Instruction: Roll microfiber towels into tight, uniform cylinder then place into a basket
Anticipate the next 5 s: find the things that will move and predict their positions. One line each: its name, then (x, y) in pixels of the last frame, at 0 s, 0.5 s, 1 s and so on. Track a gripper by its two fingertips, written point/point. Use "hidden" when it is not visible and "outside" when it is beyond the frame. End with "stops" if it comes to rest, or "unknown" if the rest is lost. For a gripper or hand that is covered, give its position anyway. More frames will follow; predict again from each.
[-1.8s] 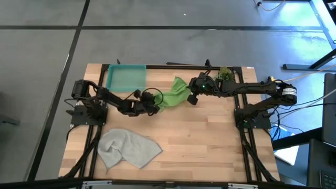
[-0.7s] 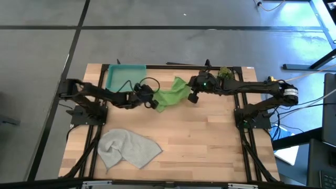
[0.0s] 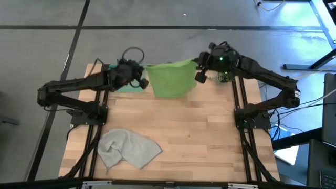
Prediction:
green microfiber towel: (171, 78) (175, 63) (175, 78) (174, 92) (174, 100) (174, 101) (174, 98) (174, 94) stops
robot's left gripper: (145, 66)/(145, 66) (149, 51)/(149, 51) (154, 75)/(154, 75) (154, 103)/(154, 103) (154, 123)/(154, 123) (154, 118)/(154, 118) (154, 100)/(154, 100) (155, 91)/(155, 91) (155, 88)/(155, 88) (156, 87)/(157, 89) (158, 99)/(159, 101)
robot's right gripper: (193, 60)/(193, 59) (198, 48)/(198, 48) (198, 77)/(198, 77) (201, 101)/(201, 101) (199, 120)/(199, 120) (197, 116)/(197, 116) (197, 99)/(197, 99) (196, 88)/(196, 88) (195, 86)/(195, 85) (191, 89)/(193, 86) (190, 106)/(190, 103)

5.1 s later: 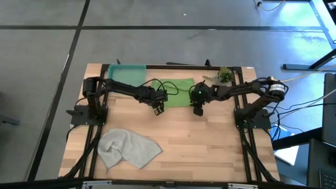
green microfiber towel: (173, 93) (169, 100) (166, 103) (165, 104) (164, 103) (163, 101) (163, 101) (164, 101) (165, 104) (165, 112) (165, 112)
robot's left gripper: (157, 101)/(158, 103) (158, 114)/(159, 117) (163, 115)/(163, 117) (168, 101)/(169, 104) (167, 96)/(168, 99) (165, 90)/(166, 92) (163, 83)/(165, 85) (158, 99)/(159, 102) (160, 106)/(161, 109) (165, 117)/(166, 120) (155, 110)/(156, 112)
robot's right gripper: (190, 105)/(191, 102) (191, 102)/(192, 99) (189, 99)/(190, 96) (184, 103)/(185, 100) (184, 104)/(185, 101) (184, 105)/(185, 101) (185, 104)/(185, 101) (185, 103)/(186, 100) (185, 102)/(186, 99) (184, 97)/(185, 94) (181, 111)/(181, 107)

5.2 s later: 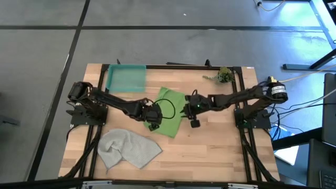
green microfiber towel: (165, 112) (166, 113) (167, 113) (167, 113) (167, 113) (166, 112) (166, 112) (166, 112) (165, 110) (164, 105) (165, 101)
robot's left gripper: (154, 113)/(155, 115) (151, 120)/(152, 122) (153, 126)/(154, 128) (155, 122)/(156, 125) (153, 124)/(154, 127) stops
robot's right gripper: (181, 117)/(180, 113) (178, 121)/(177, 117) (180, 116)/(179, 113) (179, 119)/(178, 115) (182, 136)/(180, 132) (182, 137)/(180, 133) (181, 136)/(179, 133) (180, 135)/(179, 133) (176, 127)/(176, 127) (173, 111)/(173, 111) (177, 99)/(177, 99)

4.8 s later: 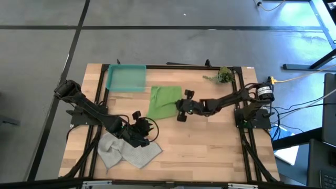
green microfiber towel: (164, 102) (166, 99) (167, 99) (167, 99) (167, 99) (170, 101) (173, 111) stops
robot's left gripper: (153, 125)/(154, 128) (153, 125)/(154, 128) (153, 125)/(154, 128) (153, 125)/(154, 128) (155, 112)/(156, 114) (156, 113)/(157, 115) (155, 119)/(156, 121) (159, 122)/(160, 125) (160, 120)/(161, 123) stops
robot's right gripper: (175, 102)/(175, 102) (181, 97)/(181, 97) (182, 97)/(183, 96) (181, 95)/(183, 92) (180, 109)/(181, 105) (184, 117)/(184, 113) (185, 128)/(184, 124) (183, 124)/(183, 120) (183, 126)/(183, 122) stops

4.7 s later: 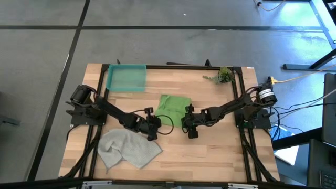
robot's left gripper: (160, 120)/(160, 123) (159, 120)/(159, 122) (159, 122)/(159, 122) (160, 120)/(160, 120) (165, 112)/(165, 112) (164, 109)/(164, 109) stops

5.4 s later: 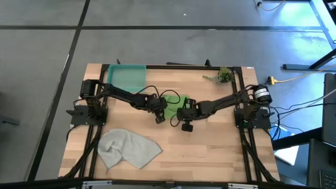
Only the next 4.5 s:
robot's left gripper: (163, 110)/(163, 110) (162, 111)/(162, 111) (160, 118)/(160, 118) (160, 121)/(160, 121) (160, 118)/(160, 118) (159, 114)/(159, 114) (158, 111)/(159, 114) (163, 114)/(164, 117) (165, 118)/(165, 121) (164, 118)/(165, 121)

